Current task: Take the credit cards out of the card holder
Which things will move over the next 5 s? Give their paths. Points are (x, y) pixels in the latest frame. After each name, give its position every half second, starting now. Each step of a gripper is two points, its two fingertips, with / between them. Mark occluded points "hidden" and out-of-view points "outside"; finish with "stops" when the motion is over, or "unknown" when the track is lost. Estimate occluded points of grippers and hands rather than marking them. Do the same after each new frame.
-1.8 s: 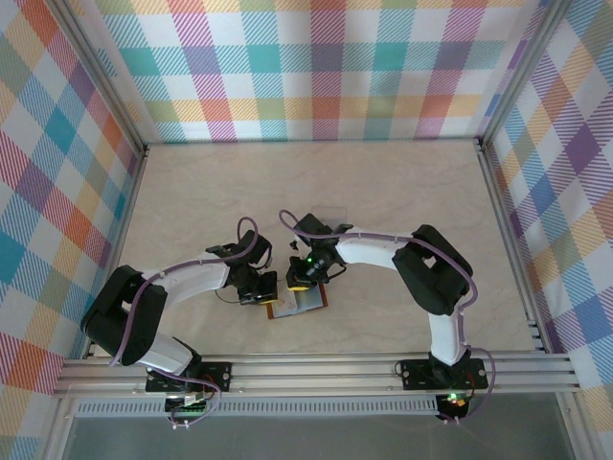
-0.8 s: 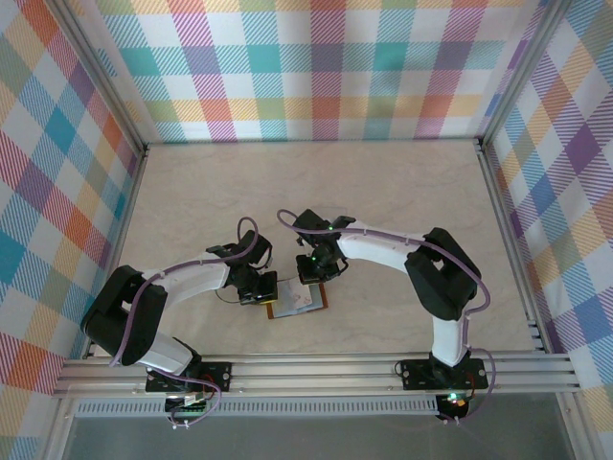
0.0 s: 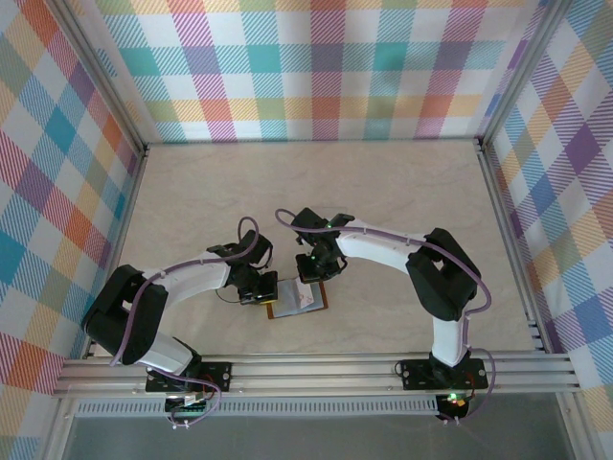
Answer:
white and pink card: (304, 292) (303, 292) (302, 292) (308, 279) (318, 239) (325, 222) (331, 209) (331, 211) stops
robot's left gripper: (277, 297)/(278, 297) (278, 296)/(279, 296) (278, 296)/(279, 296) (269, 285)/(272, 285) (264, 282)/(268, 281) (265, 280)/(269, 280) (265, 281)/(269, 281) (265, 283)/(269, 283) (265, 284)/(268, 284) (264, 285)/(268, 285) (264, 291)/(267, 291)
robot's right gripper: (308, 275)/(309, 275) (301, 283)/(304, 283) (304, 284)/(305, 284) (311, 270)/(311, 270) (326, 232)/(326, 232) (339, 197)/(339, 197) (336, 205)/(336, 204) (337, 213)/(337, 208) (334, 198)/(335, 191) (333, 203)/(334, 196) (330, 192)/(333, 185)

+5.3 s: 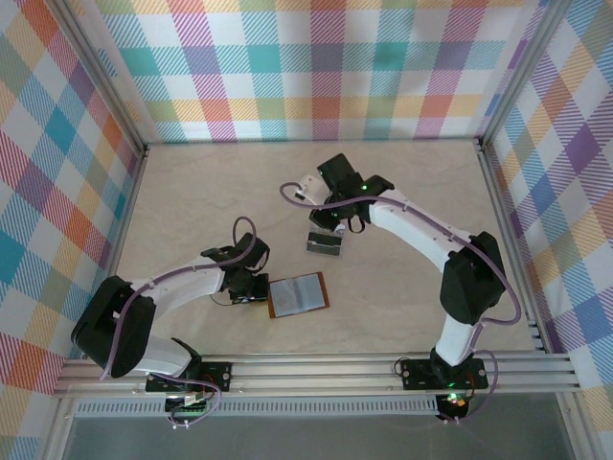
robot's left gripper: (264, 295)/(267, 295) (264, 297)/(267, 298) (267, 299)/(269, 299) (267, 299)/(269, 299) (267, 299)/(268, 299) (267, 299)/(268, 299) (267, 299)/(269, 299) (267, 299)/(269, 299) (286, 303)/(286, 303) stops
robot's right gripper: (318, 211)/(321, 206) (296, 251)/(297, 250) (284, 286)/(285, 286) (278, 301)/(280, 301) (285, 295)/(293, 294) (297, 291)/(310, 288) (302, 289)/(318, 284) (313, 288)/(329, 284) (299, 288)/(305, 288) stops

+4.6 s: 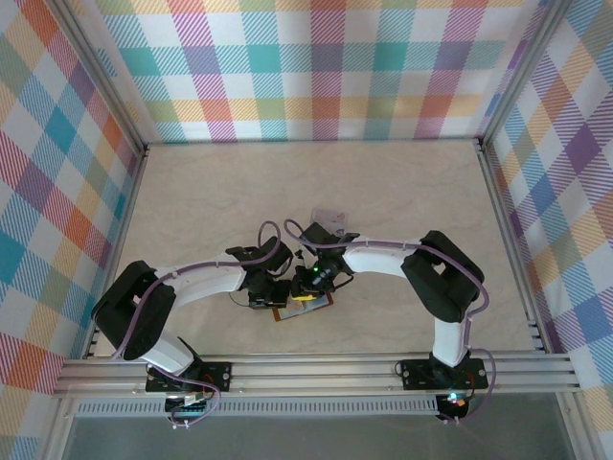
white and pink card: (292, 298) (292, 297) (292, 297) (293, 296) (293, 296) (298, 295) (306, 292) stops
robot's right gripper: (294, 292)/(299, 293) (296, 291)/(302, 291) (297, 290)/(301, 290) (298, 290)/(301, 290) (298, 291)/(301, 291) (303, 290)/(304, 290) (316, 286)/(316, 286) (316, 283)/(317, 283) (317, 282)/(318, 282) (308, 282)/(309, 282) (305, 282)/(307, 282)

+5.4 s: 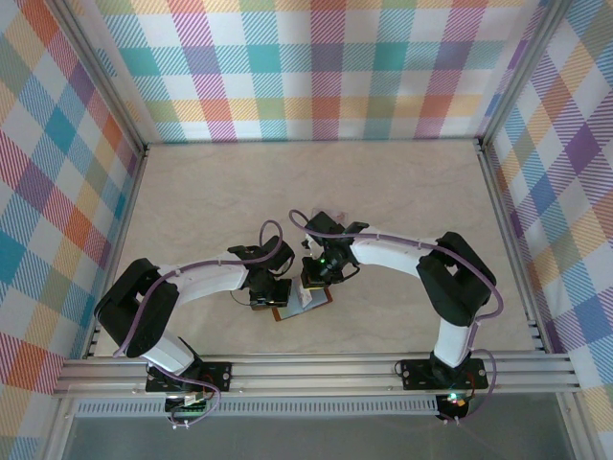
white and pink card: (305, 292) (312, 280) (320, 268) (327, 254) (331, 238) (335, 221) (333, 217) stops
robot's left gripper: (286, 303)/(286, 303) (282, 298)/(282, 299) (276, 294)/(276, 294) (276, 295)/(276, 295) (280, 292)/(280, 292) (280, 294)/(281, 294) (280, 294)/(281, 294) (281, 294)/(281, 294) (263, 271)/(278, 274) (212, 244)/(246, 243) (175, 239)/(208, 231)
robot's right gripper: (305, 283)/(306, 283) (310, 279)/(311, 279) (320, 262)/(321, 262) (330, 243)/(330, 242) (343, 207)/(343, 206) (338, 208)/(338, 207) (337, 214)/(338, 211) (339, 204)/(341, 196) (352, 206)/(366, 184) (385, 219)/(416, 203) (409, 220)/(442, 219)

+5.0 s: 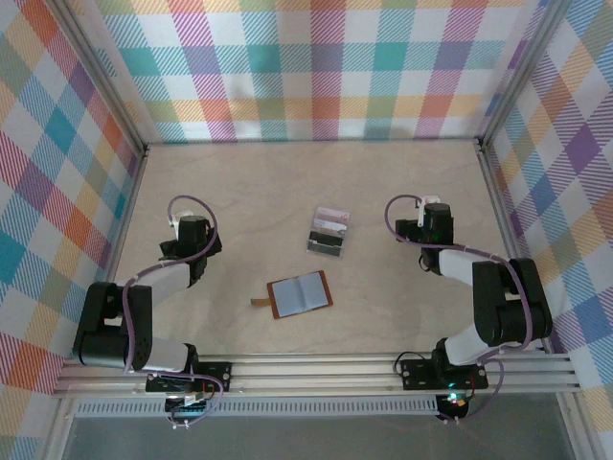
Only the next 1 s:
robot's left gripper: (176, 239)/(209, 232) (184, 222)/(217, 217) (193, 227)/(225, 225)

